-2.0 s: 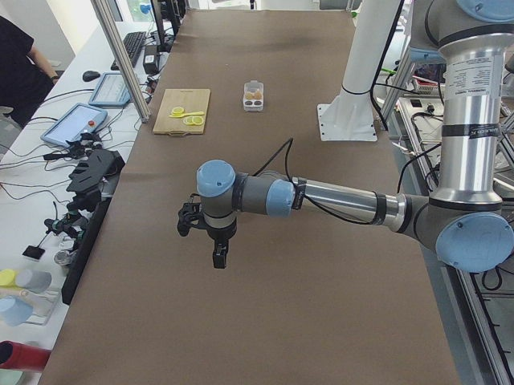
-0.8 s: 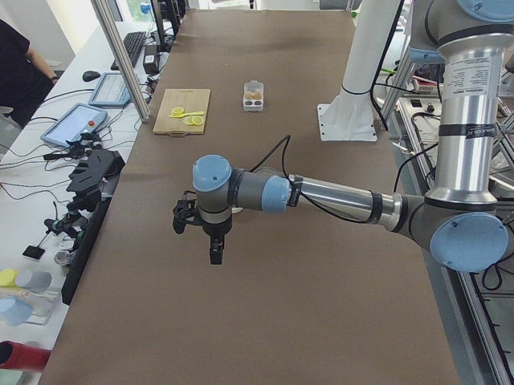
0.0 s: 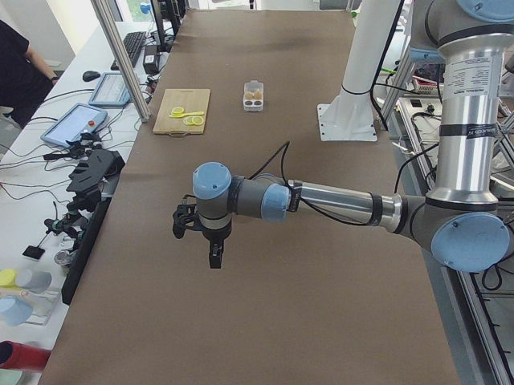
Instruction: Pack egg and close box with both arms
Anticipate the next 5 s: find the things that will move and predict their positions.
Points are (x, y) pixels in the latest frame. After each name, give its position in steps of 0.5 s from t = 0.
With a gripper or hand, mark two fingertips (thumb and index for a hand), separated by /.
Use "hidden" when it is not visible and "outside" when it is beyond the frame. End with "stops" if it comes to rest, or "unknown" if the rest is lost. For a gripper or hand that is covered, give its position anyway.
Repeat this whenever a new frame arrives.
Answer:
robot's left gripper: (218, 265)/(221, 238) (217, 263)/(220, 236) (213, 256)/(217, 229) (208, 250)/(212, 223) (209, 224)/(210, 200) (218, 202)/(218, 182) (223, 197)/(226, 179) (226, 200)/(229, 184) (228, 202)/(231, 187) (231, 204)/(234, 189) (232, 203)/(235, 189)

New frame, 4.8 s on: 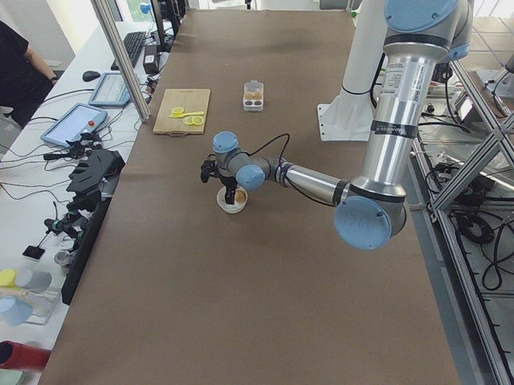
brown egg: (239, 196) (240, 196) (240, 196) (241, 196) (241, 196) (241, 196) (242, 197) (242, 197) (239, 193) (233, 188) (227, 183)
robot's left gripper: (232, 204)/(234, 189) (233, 203)/(236, 189) (235, 204)/(238, 190) (236, 205)/(238, 190) (237, 204)/(240, 190) (238, 204)/(241, 192) (239, 205)/(241, 193) (239, 205)/(241, 194) (239, 204)/(241, 192) (235, 202)/(237, 190) (224, 193)/(226, 179)

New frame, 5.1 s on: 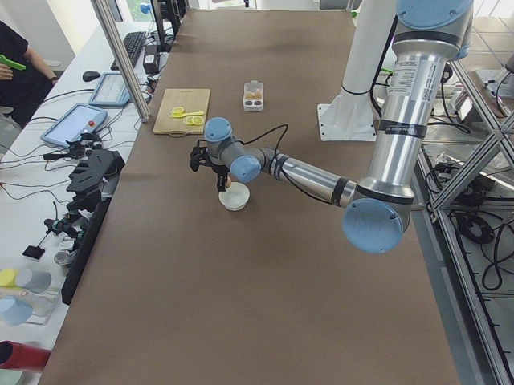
robot's left gripper: (224, 190)/(225, 177) (216, 152)/(215, 139) (231, 128)/(229, 115) (240, 110)/(237, 98) (250, 104)/(247, 92) (254, 98)/(251, 86) (253, 97)/(250, 86) (253, 98)/(250, 87) (253, 99)/(250, 86) (254, 100)/(250, 83) (252, 99)/(247, 82)

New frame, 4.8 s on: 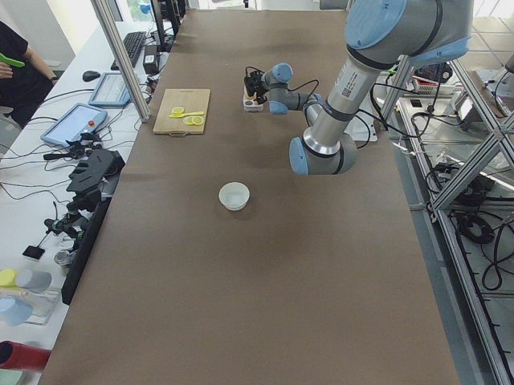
robot's left gripper: (254, 100)/(249, 83) (250, 100)/(246, 83) (249, 100)/(245, 85) (245, 95)/(245, 94) (243, 94)/(243, 94) (240, 98)/(240, 98) stops
robot's right gripper: (247, 10)/(246, 5) (245, 9)/(244, 6) (242, 7)/(242, 8) (238, 12)/(240, 13) (242, 21)/(244, 18) (250, 29)/(253, 25) (249, 45)/(253, 45) (251, 59)/(254, 60) (256, 68)/(259, 69) (254, 71)/(258, 75) (253, 72)/(256, 76)

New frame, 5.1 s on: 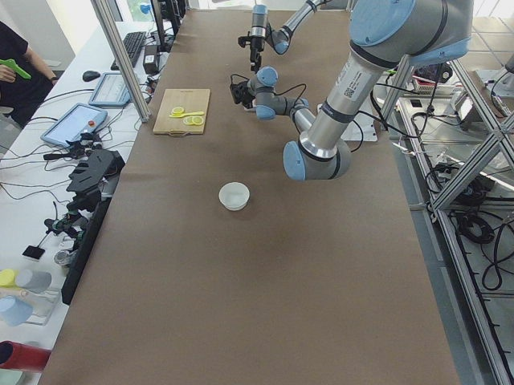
human hand on the left: (10, 69)/(15, 75) (7, 66)/(12, 72) (5, 63)/(9, 68) (4, 61)/(7, 67) (3, 61)/(7, 66) (4, 61)/(7, 67) (6, 63)/(10, 68) (7, 64)/(12, 70) (9, 65)/(14, 71) (11, 66)/(16, 73) (12, 69)/(17, 75)

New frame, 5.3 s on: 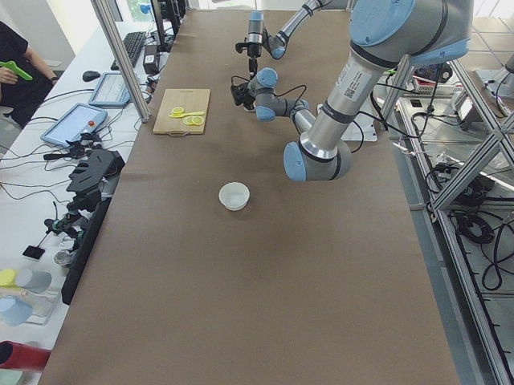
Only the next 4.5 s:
robot's left gripper: (240, 103)/(240, 103) (240, 103)/(240, 103) (240, 103)/(240, 103) (240, 103)/(240, 103) (240, 104)/(240, 104) (240, 104)/(240, 104) (243, 109)/(243, 109) (249, 110)/(249, 110) stops

